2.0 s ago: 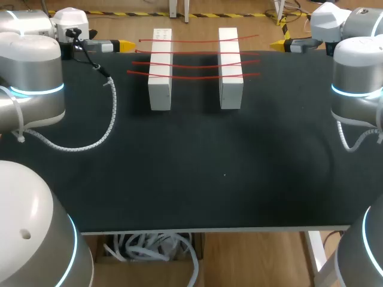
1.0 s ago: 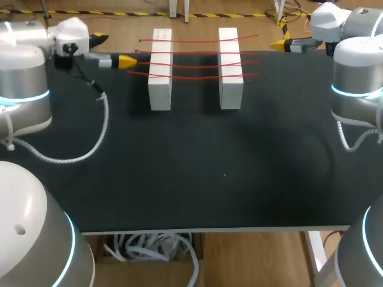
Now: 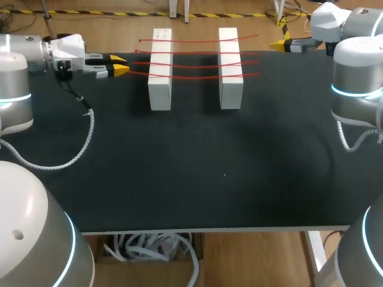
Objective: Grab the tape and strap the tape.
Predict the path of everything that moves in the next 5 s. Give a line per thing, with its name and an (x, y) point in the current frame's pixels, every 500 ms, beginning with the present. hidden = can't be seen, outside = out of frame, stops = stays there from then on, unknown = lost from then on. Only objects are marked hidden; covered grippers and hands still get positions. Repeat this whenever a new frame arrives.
red zip tie: (193, 78) (193, 78) (193, 78) (193, 78) (193, 78) (193, 78) (193, 78) (193, 78) (193, 77) (192, 73) (191, 65)
robot's left gripper: (122, 64) (127, 66) (129, 69) (128, 71) (127, 73) (127, 71) (127, 71) (128, 71) (128, 72) (129, 70) (126, 48)

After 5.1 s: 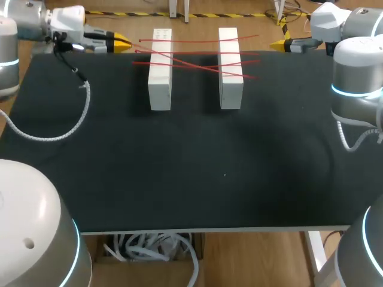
red zip tie: (191, 64) (198, 36) (205, 22) (209, 21) (218, 10) (220, 13) stops
robot's left gripper: (126, 43) (132, 15) (139, 11) (145, 11) (150, 7) stops
robot's right gripper: (290, 31) (290, 31) (290, 31) (290, 31) (290, 31) (290, 31) (288, 35) (284, 38) (281, 34) (278, 23) (277, 34)

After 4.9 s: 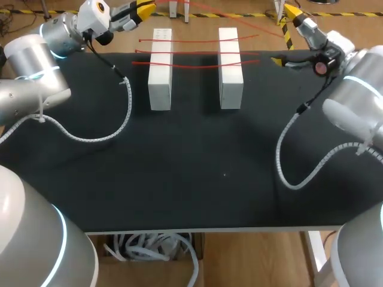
red zip tie: (220, 13) (220, 12) (220, 13) (220, 13) (220, 13) (220, 13) (220, 12) (219, 9) (218, 4) (219, 2) (219, 1)
robot's right gripper: (279, 33) (282, 29) (275, 27) (274, 33) (275, 29) (275, 24) (274, 24) (273, 26) (269, 23) (270, 18) (272, 16)

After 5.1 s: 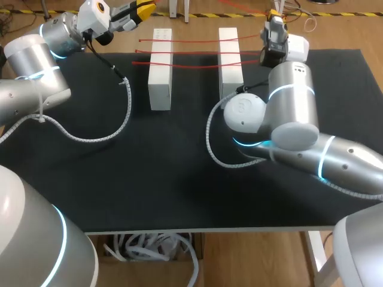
red zip tie: (220, 1) (219, 1) (219, 1) (220, 1) (220, 2) (221, 2) (223, 3) (226, 9) (225, 26) (227, 33) (229, 36)
robot's left gripper: (150, 4) (152, 9) (153, 8) (153, 5) (158, 2) outside outside outside outside outside outside
robot's right gripper: (272, 16) (272, 15) (272, 16) (271, 16) (275, 17) (276, 16) (280, 17) stops

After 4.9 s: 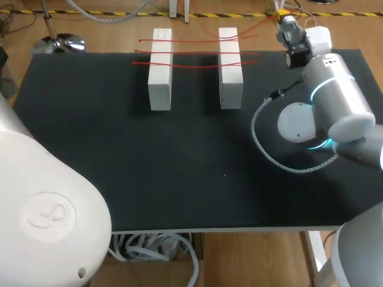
red zip tie: (229, 36) (231, 38) (233, 40) (235, 42) (237, 42) (238, 42) (240, 41) stops
robot's right gripper: (280, 15) (280, 15) (281, 15) (281, 15) (281, 15) (282, 9) (282, 8) (282, 9) (281, 5) (273, 7) (264, 7)

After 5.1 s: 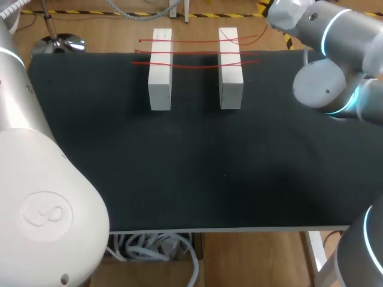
red zip tie: (241, 39) (240, 42) (238, 40) (237, 39) (237, 37) (238, 36) (235, 39) (233, 36) (231, 35) stops
robot's right gripper: (262, 6) (262, 12) (256, 6) (252, 3) (249, 5) (257, 3) (244, 10) (241, 5) (235, 4) (231, 4) (229, 2)

